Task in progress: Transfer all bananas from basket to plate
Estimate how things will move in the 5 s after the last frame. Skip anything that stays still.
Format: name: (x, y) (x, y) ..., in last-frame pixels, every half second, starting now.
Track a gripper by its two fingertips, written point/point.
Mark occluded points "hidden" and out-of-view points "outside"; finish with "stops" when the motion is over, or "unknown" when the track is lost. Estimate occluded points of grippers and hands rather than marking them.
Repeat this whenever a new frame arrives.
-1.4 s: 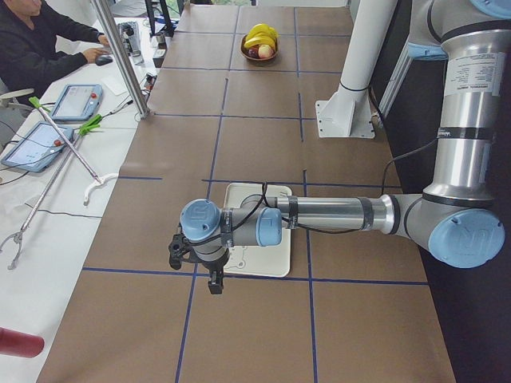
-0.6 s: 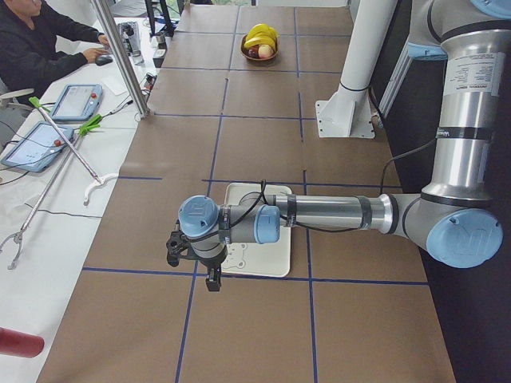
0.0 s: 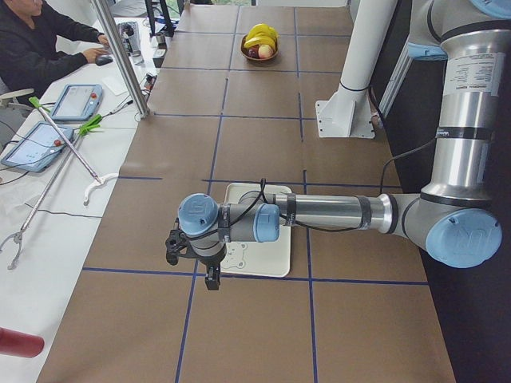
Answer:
yellow banana: (259, 30) (259, 30) (259, 30) (259, 30) (259, 30) (259, 30) (259, 30) (259, 30) (259, 30) (252, 22) (242, 9)
robot's right gripper: outside outside outside outside (248, 7)/(252, 2) (253, 17)/(257, 11) (255, 20)/(260, 14) (258, 26)/(262, 19) (259, 28)/(263, 21) (259, 26)/(260, 23) (246, 5)/(248, 3)

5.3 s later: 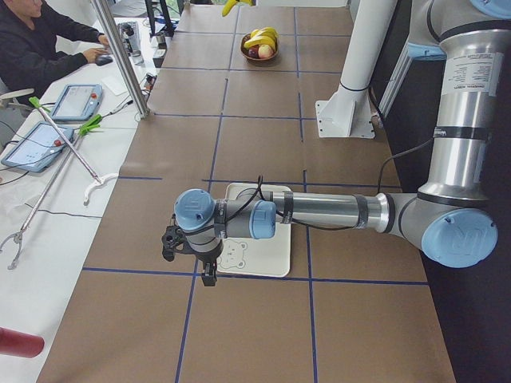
yellow banana: (236, 2) (227, 35) (233, 56) (242, 74) (250, 79) (256, 81) stops
robot's left gripper: (214, 279)/(217, 250) (198, 259)/(201, 231) (195, 212)/(195, 187) (208, 166)/(203, 142) (219, 122)/(209, 101) (230, 102)/(219, 83) (239, 98)/(229, 79) (245, 96)/(235, 78) (248, 93)/(238, 75) (246, 85)/(242, 78) (247, 86)/(243, 79)
robot's right gripper: outside (228, 24)/(230, 22) (233, 56)/(235, 55) (244, 70)/(246, 71) (257, 78)/(258, 79) (260, 79)/(260, 80) (261, 80)/(261, 81) (261, 80)/(261, 80) (262, 79)/(261, 80) (262, 79)/(262, 80) (264, 75)/(263, 77)

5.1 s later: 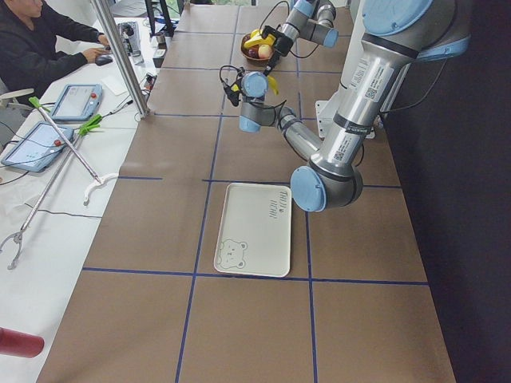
yellow banana: (255, 82) (257, 134) (258, 185) (258, 230) (257, 235) (255, 240) stops
robot's left gripper: (246, 88)/(242, 80) (233, 114)/(229, 106) (237, 185)/(235, 177) (248, 230)/(246, 221) (245, 240)/(243, 231) (242, 238)/(238, 215) (235, 222)/(232, 200) (232, 216)/(229, 194) stops
robot's right gripper: (265, 73)/(264, 76) (264, 67)/(264, 66) (251, 57)/(252, 52) (244, 43)/(245, 36) (243, 36)/(243, 29) (244, 27)/(244, 20) (256, 16)/(254, 9) (261, 16)/(261, 10) (265, 27)/(265, 21) (267, 35)/(267, 29) (268, 41)/(268, 35)

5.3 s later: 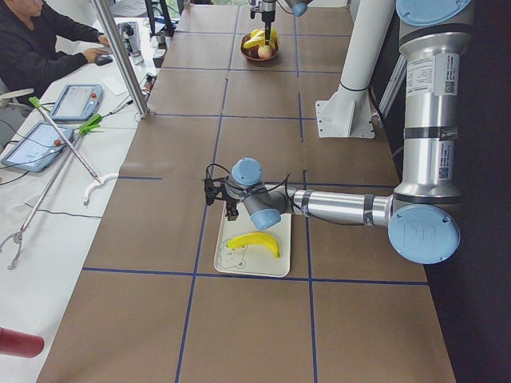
yellow banana: (260, 41) (260, 41) (260, 41) (255, 40) (248, 38) (257, 56) (266, 74) (269, 79) stops
robot's left gripper: (228, 215)/(226, 192) (227, 213)/(225, 191) (227, 213)/(225, 191) (227, 212)/(225, 190) (220, 199)/(219, 177) (215, 160)/(210, 139) (231, 111)/(223, 90) (246, 93)/(238, 73) (255, 86)/(249, 67) (260, 84)/(255, 66) (259, 81)/(257, 74)
robot's right gripper: (268, 42)/(268, 36) (268, 42)/(268, 36) (267, 41)/(267, 38) (265, 32)/(265, 30) (256, 36)/(256, 35) (260, 59)/(261, 58) (277, 78)/(277, 78) stops

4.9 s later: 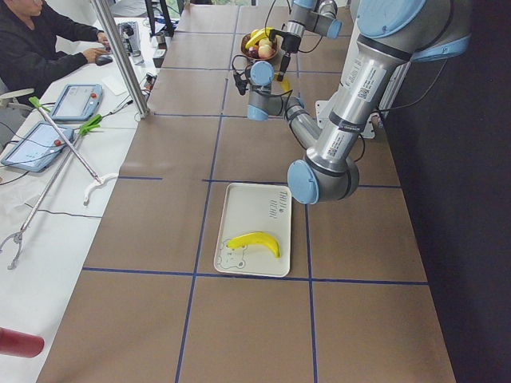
yellow banana: (269, 80) (263, 88) (258, 96) (260, 149) (261, 202) (259, 219) stops
robot's left gripper: (259, 81)/(257, 74) (259, 83)/(256, 76) (246, 111)/(244, 103) (253, 170)/(252, 163) (250, 211)/(249, 203) (248, 219)/(247, 207) (246, 215)/(244, 196) (242, 201)/(240, 181) (240, 196)/(237, 176) stops
robot's right gripper: (280, 79)/(279, 79) (280, 74)/(280, 76) (278, 61)/(279, 63) (270, 50)/(271, 51) (266, 47)/(268, 47) (264, 46)/(267, 46) (260, 34)/(261, 31) (264, 18)/(261, 13) (265, 19)/(263, 15) (265, 27)/(263, 23) (265, 32)/(264, 27)

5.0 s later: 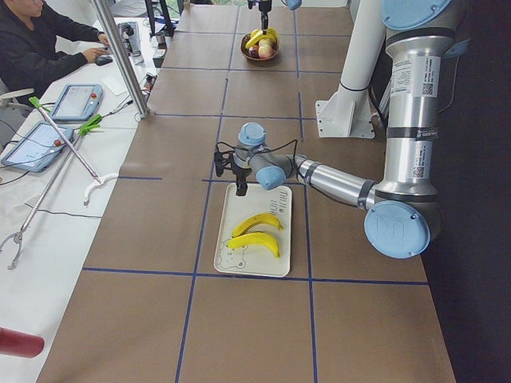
yellow banana: (260, 36) (260, 36) (260, 36) (260, 35) (258, 38) (255, 53) (251, 67) (256, 73) (261, 79) (266, 84) (267, 85)
robot's left gripper: (238, 193)/(235, 174) (238, 193)/(235, 173) (237, 192)/(235, 172) (237, 191)/(234, 172) (236, 190)/(234, 170) (232, 179)/(230, 160) (232, 142)/(227, 123) (244, 103)/(235, 84) (255, 87)/(245, 69) (258, 91)/(248, 73) (262, 92)/(252, 75)
robot's right gripper: (265, 32)/(264, 27) (264, 33)/(263, 29) (265, 34)/(264, 30) (265, 34)/(264, 32) (264, 29)/(263, 27) (255, 30)/(254, 29) (255, 62)/(256, 61) (270, 79)/(270, 79) (273, 85)/(273, 85) stops

